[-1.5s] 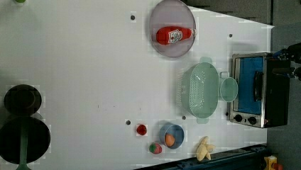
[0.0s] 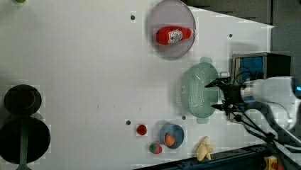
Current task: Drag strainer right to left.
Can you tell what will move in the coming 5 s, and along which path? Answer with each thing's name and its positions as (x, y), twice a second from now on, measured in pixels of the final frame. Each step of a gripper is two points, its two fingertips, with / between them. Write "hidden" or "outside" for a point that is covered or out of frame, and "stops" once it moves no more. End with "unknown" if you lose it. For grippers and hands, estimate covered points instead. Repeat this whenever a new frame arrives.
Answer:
green oval strainer: (199, 90) (199, 90) (199, 90) (195, 89) (188, 91) (172, 94) (153, 98) (136, 99) (123, 95) (114, 93) (116, 94)
black robot gripper: (205, 86)/(211, 106) (192, 84)/(197, 103) (190, 81)/(191, 100) (185, 81)/(186, 100) (178, 82)/(179, 102) (160, 85)/(161, 106) (136, 89)/(138, 110) (118, 89)/(120, 112) (103, 84)/(105, 109) (93, 84)/(94, 109) (133, 75)/(137, 101)

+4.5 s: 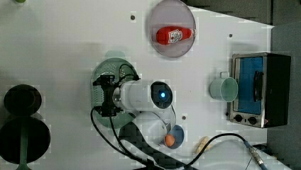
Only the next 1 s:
black robot gripper: (93, 84)/(94, 108) (131, 76)/(135, 102) (186, 62)/(195, 89)

